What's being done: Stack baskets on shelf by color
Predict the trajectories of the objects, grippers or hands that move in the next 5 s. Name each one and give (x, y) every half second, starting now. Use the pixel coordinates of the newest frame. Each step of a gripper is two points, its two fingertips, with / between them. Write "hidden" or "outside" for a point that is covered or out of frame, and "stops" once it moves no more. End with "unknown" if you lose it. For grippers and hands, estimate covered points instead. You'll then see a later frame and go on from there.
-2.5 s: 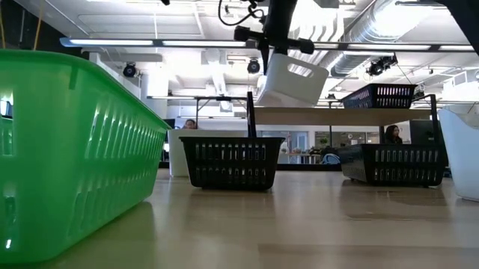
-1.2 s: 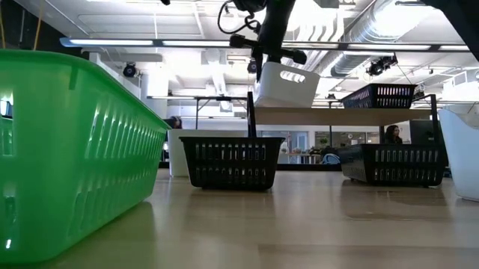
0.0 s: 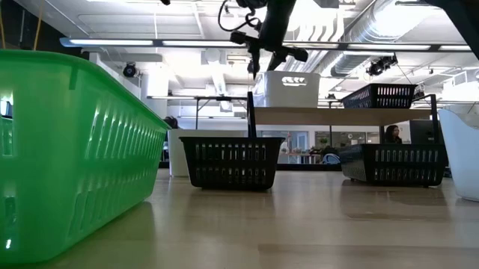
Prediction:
robot's left gripper: (168, 5)/(167, 5) (168, 5)/(166, 4) (167, 4)/(165, 3) (167, 4)/(165, 3) (167, 4)/(166, 3) (167, 4)/(166, 3) (167, 4)/(166, 3) (167, 4)/(166, 3) (163, 3)/(161, 1) (142, 10)/(141, 6) (125, 20)/(125, 11)
robot's right gripper: (255, 78)/(263, 80) (275, 58)/(283, 59) (292, 63)/(299, 62) (306, 71)/(311, 70) (312, 85)/(316, 85) (306, 97)/(310, 97) (303, 96)/(307, 97) (303, 93)/(308, 93) (300, 57)/(305, 59) (277, 2)/(282, 7) outside

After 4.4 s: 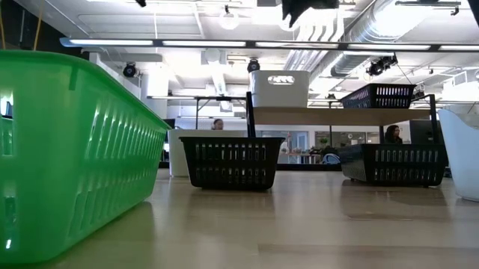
robot's left gripper: (145, 7)/(144, 2) (128, 21)/(128, 14) outside outside outside outside outside outside outside outside (88, 0)/outside
robot's right gripper: (285, 19)/(289, 23) outside outside outside outside outside outside outside outside outside outside

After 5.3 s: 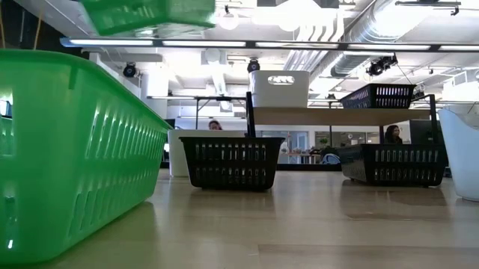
green slotted basket: (148, 7) (180, 9) (182, 15) (188, 38) (194, 61) (223, 46) (252, 31) (281, 16) (301, 3) (326, 13) (337, 33)
robot's left gripper: (140, 10)/(140, 9) (167, 16)/(168, 16) (169, 21)/(170, 21) (171, 20)/(171, 20) (171, 17)/(176, 12) (166, 19)/(175, 6) (174, 25)/(179, 15) (176, 4)/outside outside (174, 6)/(178, 1) (173, 18)/(178, 14)
robot's right gripper: outside outside outside/(189, 6) (193, 21)/(196, 25) (202, 28)/(202, 28) (232, 32)/(232, 32) (274, 1)/(274, 1) outside outside outside (343, 19)/(343, 19)

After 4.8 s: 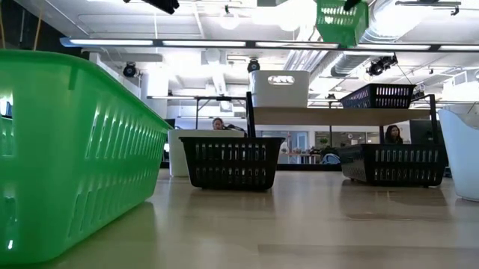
green slotted basket: (341, 21) (332, 51) (333, 72) (333, 83) (333, 94) stops
robot's left gripper: (174, 13)/(178, 10) (172, 21)/(177, 18) (172, 23)/(177, 20) (172, 23)/(177, 20) (172, 23)/(177, 20) (172, 23)/(177, 20) (172, 23)/(177, 20) (167, 27)/(172, 24) (152, 35)/(156, 30) stops
robot's right gripper: (346, 11)/(346, 11) (345, 43)/(345, 43) (348, 63)/(348, 63) (348, 84)/(348, 84) (342, 88)/(342, 88) (343, 89)/(341, 87) (346, 69)/(345, 68) (318, 25)/(317, 29) outside (249, 9)/(249, 17) (239, 66)/(239, 78)

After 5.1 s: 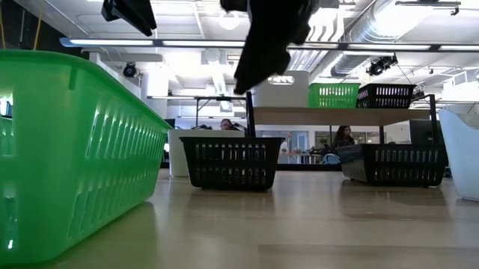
black slotted basket: (232, 163) (232, 163) (242, 139) (256, 105) (283, 68) (325, 30) (357, 17) (371, 28) (376, 41) (375, 53) (375, 65)
robot's left gripper: (151, 36)/(155, 30) (151, 36)/(155, 30) (151, 36)/(155, 30) (151, 35)/(155, 30) (151, 35)/(155, 30) (151, 35)/(155, 30) (152, 36)/(156, 32) (152, 36)/(156, 33) (156, 42)/(160, 39) stops
robot's right gripper: (238, 83)/(239, 94) (247, 138)/(246, 143) (259, 162)/(259, 162) (274, 117)/(274, 117) (307, 41)/(307, 41) (350, 15)/(350, 15) (380, 12)/(380, 12) (400, 36)/(400, 36) (406, 46)/(406, 46) (404, 53)/(404, 53) (403, 62)/(403, 62)

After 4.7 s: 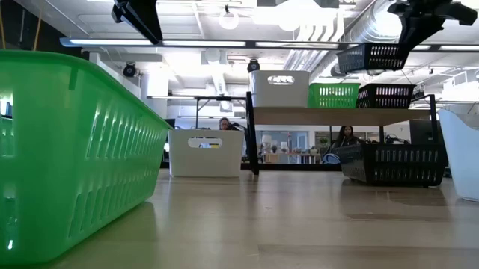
black slotted basket: (373, 58) (376, 69) (376, 77) (378, 79) (381, 82) (381, 84) (381, 84) (381, 84) (380, 88) (379, 95) (379, 95)
robot's right gripper: (399, 57)/(399, 57) (402, 67)/(402, 67) (401, 74)/(401, 74) (399, 74)/(399, 74) (400, 74)/(396, 73) (399, 72)/(396, 71) (397, 70)/(395, 69) (392, 60)/(392, 60) (389, 74)/(390, 73) (385, 79)/(386, 79) (369, 44)/(372, 45)

